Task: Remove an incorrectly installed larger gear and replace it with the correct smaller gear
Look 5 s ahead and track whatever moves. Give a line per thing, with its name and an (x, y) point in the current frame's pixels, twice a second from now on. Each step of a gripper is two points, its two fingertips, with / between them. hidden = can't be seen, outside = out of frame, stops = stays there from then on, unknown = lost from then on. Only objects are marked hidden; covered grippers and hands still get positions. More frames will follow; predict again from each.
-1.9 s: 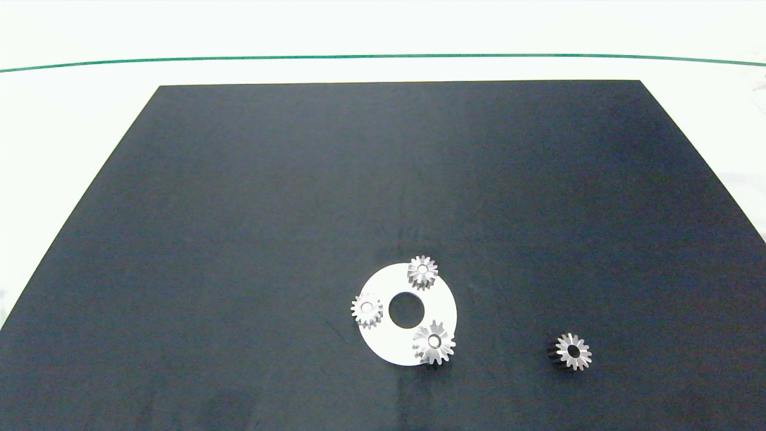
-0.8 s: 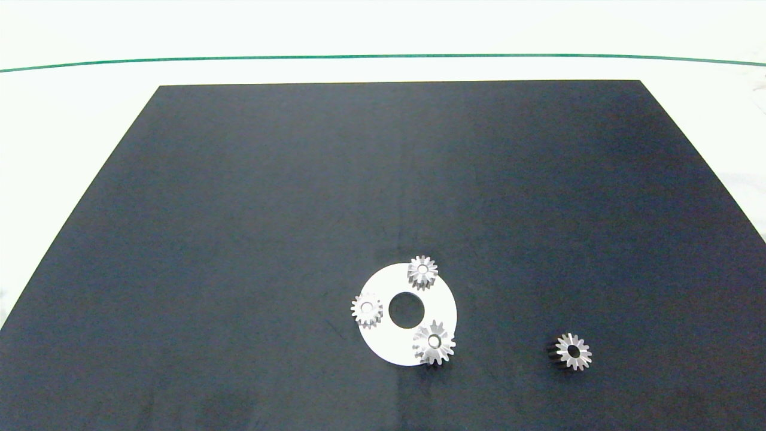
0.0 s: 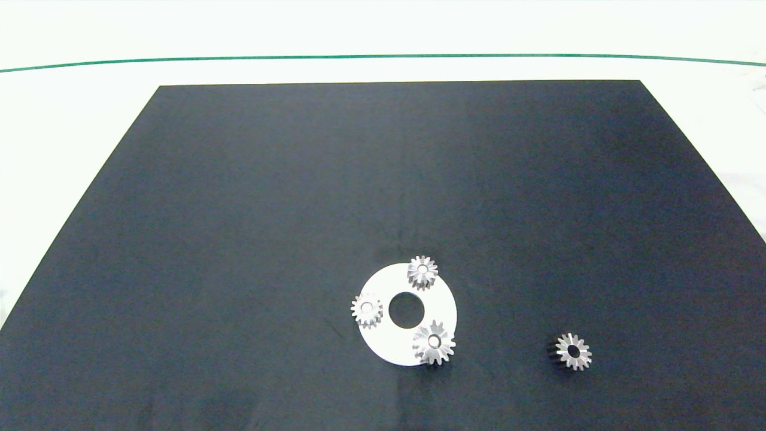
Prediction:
robot's right gripper: outside outside outside outside (612, 318)/(662, 248) (477, 352)/(515, 269) (426, 380)/(460, 297) (414, 369)/(447, 297) (415, 364)/(442, 305) (418, 368)/(439, 319) (422, 363)/(437, 326)

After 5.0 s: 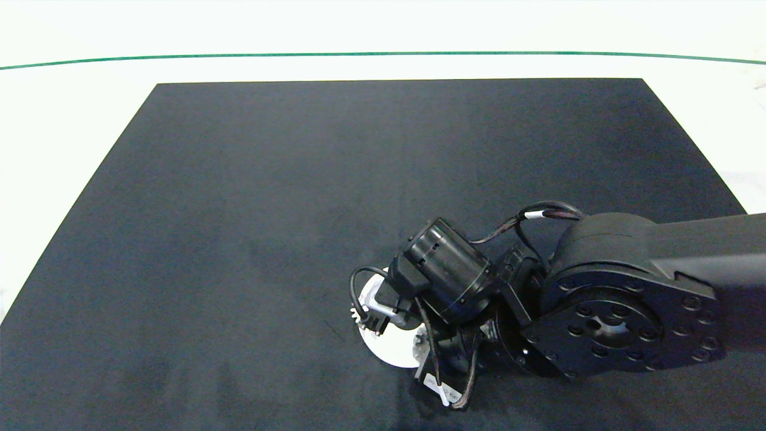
larger silver gear: (433, 344) (433, 344) (434, 342) (438, 327) (475, 296) (507, 282) (518, 291) (517, 295) stops
robot's right gripper: (422, 363)/(437, 326) (423, 357)/(436, 327) (424, 354)/(437, 325) (426, 342)/(440, 312) (455, 308)/(471, 280) (503, 294)/(520, 272) (507, 302)/(524, 281) (494, 321)/(534, 269) (500, 325)/(539, 270) (559, 384)/(595, 315) (562, 381)/(596, 322)

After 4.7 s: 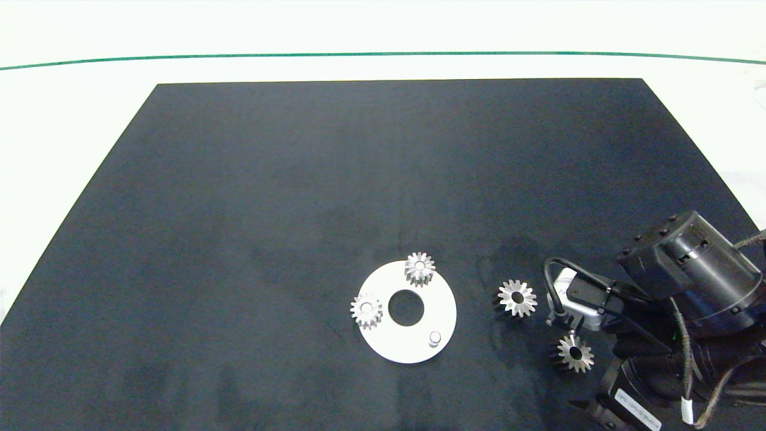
smaller silver gear: (573, 352) (573, 352) (573, 352) (573, 351) (573, 349) (563, 343) (527, 323) (482, 316) (450, 327) (442, 332) (440, 332)
robot's right gripper: (567, 394)/(602, 324) (560, 378)/(592, 325) (558, 373)/(584, 332) (562, 368)/(582, 337) (563, 359)/(577, 338) (559, 355)/(569, 340) (528, 328)/(538, 309) (462, 322)/(471, 302) (440, 336)/(448, 317) (434, 341)/(442, 321) (434, 343)/(442, 323)

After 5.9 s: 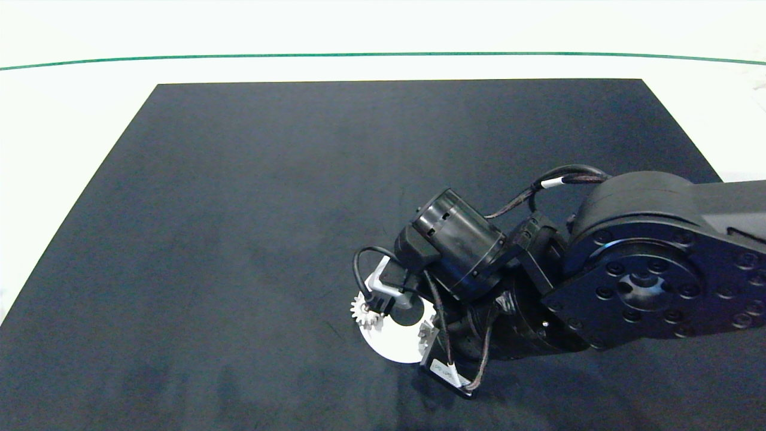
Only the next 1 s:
robot's right gripper: (430, 344)/(438, 325) (419, 373)/(449, 303) (419, 371)/(452, 299)

